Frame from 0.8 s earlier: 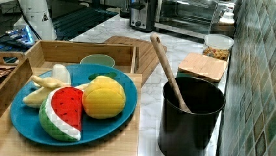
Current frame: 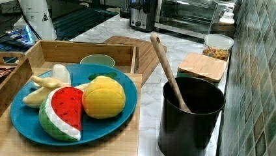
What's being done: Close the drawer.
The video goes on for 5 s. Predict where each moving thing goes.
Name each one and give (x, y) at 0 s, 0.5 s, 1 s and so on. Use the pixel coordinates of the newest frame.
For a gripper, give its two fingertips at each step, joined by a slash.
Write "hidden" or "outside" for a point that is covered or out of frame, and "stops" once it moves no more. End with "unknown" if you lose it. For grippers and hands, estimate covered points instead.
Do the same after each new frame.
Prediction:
black robot gripper: outside outside (136, 15)/(133, 15) (127, 26)/(124, 26) (118, 37)/(115, 37) (110, 42)/(107, 42) (103, 45)/(100, 45) (100, 47)/(97, 47) (96, 49)/(93, 49) (91, 58)/(88, 58) (86, 67)/(82, 67)

